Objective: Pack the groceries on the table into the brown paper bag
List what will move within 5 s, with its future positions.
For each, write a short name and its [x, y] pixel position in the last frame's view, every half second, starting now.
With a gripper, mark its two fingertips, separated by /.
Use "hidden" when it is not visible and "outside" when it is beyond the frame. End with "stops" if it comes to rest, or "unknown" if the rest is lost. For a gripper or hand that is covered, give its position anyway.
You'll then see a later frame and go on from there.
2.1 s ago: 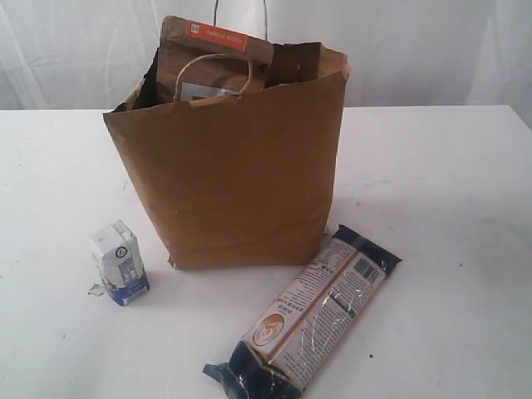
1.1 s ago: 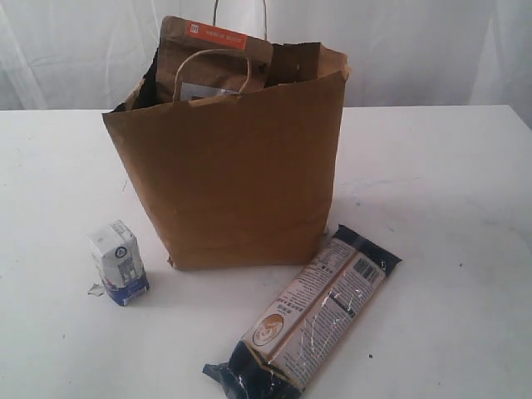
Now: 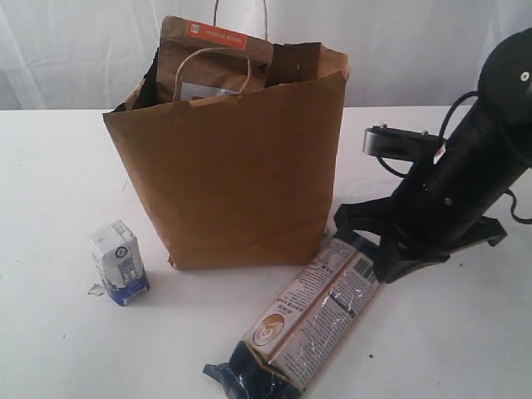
long spaghetti packet with dark blue ends: [311, 312] [311, 312] [311, 312] [313, 315] [316, 319] [316, 319] [338, 317] [370, 313] stops
robot's right gripper: [380, 277]/[380, 277] [222, 260]/[251, 263] [226, 333]/[234, 331] [307, 360]/[307, 360] [416, 377]/[416, 377] [227, 315]/[227, 315] [269, 373]/[269, 373] [414, 372]/[414, 372] [432, 202]/[432, 202] [361, 193]/[361, 193] [328, 233]/[328, 233]

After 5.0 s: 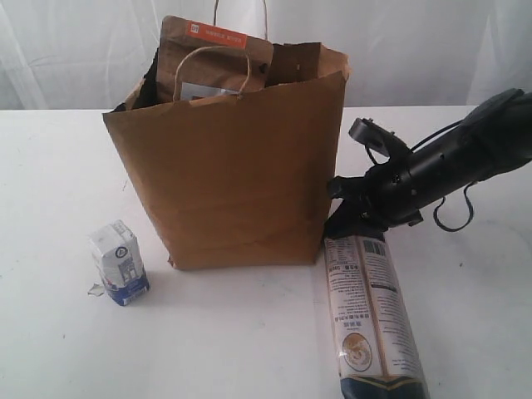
long spaghetti packet with dark blue ends: [370, 313] [377, 312] [391, 311] stops
robot's right gripper: [328, 233]/[328, 233] [352, 272]/[352, 272] [352, 252]/[359, 245] [335, 239]/[345, 206] [324, 248]/[333, 216] [314, 243]/[320, 217] [320, 235]/[322, 228] [355, 203]/[358, 199] outside outside outside

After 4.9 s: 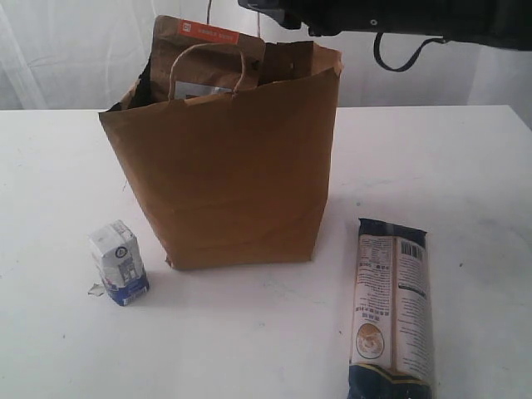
robot's right gripper: outside outside [495, 22]/[496, 22] outside [441, 190]/[441, 190] [381, 237]/[433, 246] [361, 207]/[423, 221] [337, 230]/[406, 230] [352, 253]/[423, 259] [354, 265]/[424, 271] [357, 272]/[420, 275]

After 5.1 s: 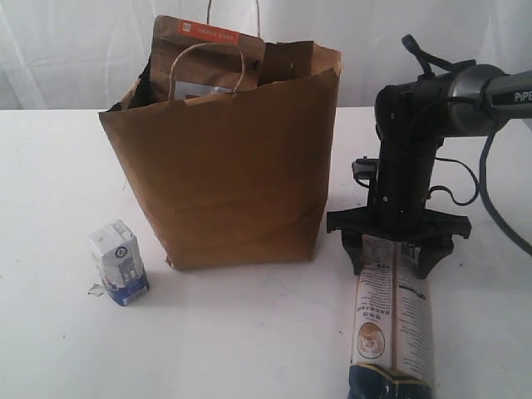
long spaghetti packet with dark blue ends: [392, 310] [412, 307] [445, 254] [437, 142] [389, 49] [323, 10] [247, 24] [230, 43] [214, 62] [213, 84] [224, 100]
brown paper bag: [230, 161] [230, 161] [230, 161] [230, 161] [230, 161] [230, 161] [230, 161] [230, 160] [230, 160] [235, 158] [246, 155]
robot's right gripper: [358, 273]/[419, 277] [377, 287]/[401, 285] [427, 185]/[437, 183] [467, 121]/[477, 119] outside outside outside outside outside [197, 21]/[201, 19] [217, 74]/[221, 72]

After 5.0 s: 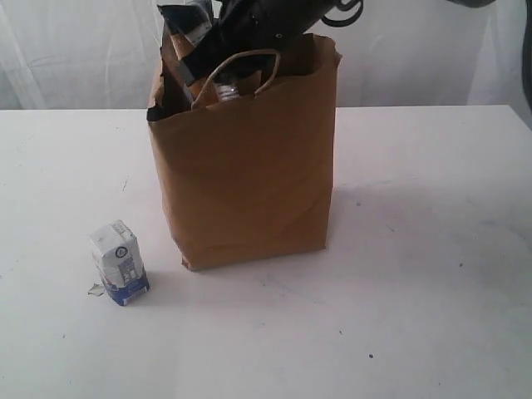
long spaghetti packet with dark blue ends: [224, 100] [224, 112] [221, 124] [217, 136] stops
robot's right gripper: [217, 74]/[221, 72] [217, 98]/[235, 86] [210, 91]/[240, 75] [210, 24]/[229, 15] outside outside outside outside outside outside outside

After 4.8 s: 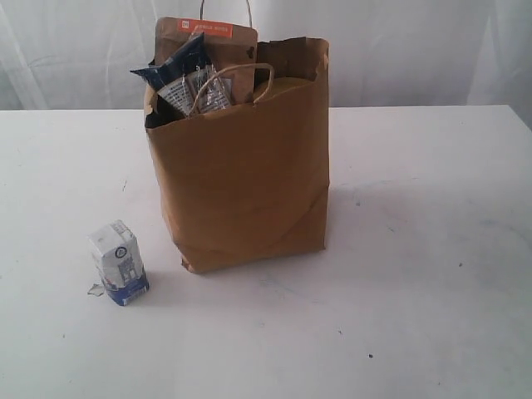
small white and blue milk carton: [120, 263] [120, 263] [120, 263] [120, 263] [120, 263] [120, 263] [120, 263] [121, 264] [124, 266] [104, 250] hidden
robot's left gripper: outside outside outside outside outside [65, 151]/[108, 180] [90, 146]/[134, 185] [113, 179]/[146, 222] [124, 173]/[153, 222] [127, 181]/[144, 210] outside

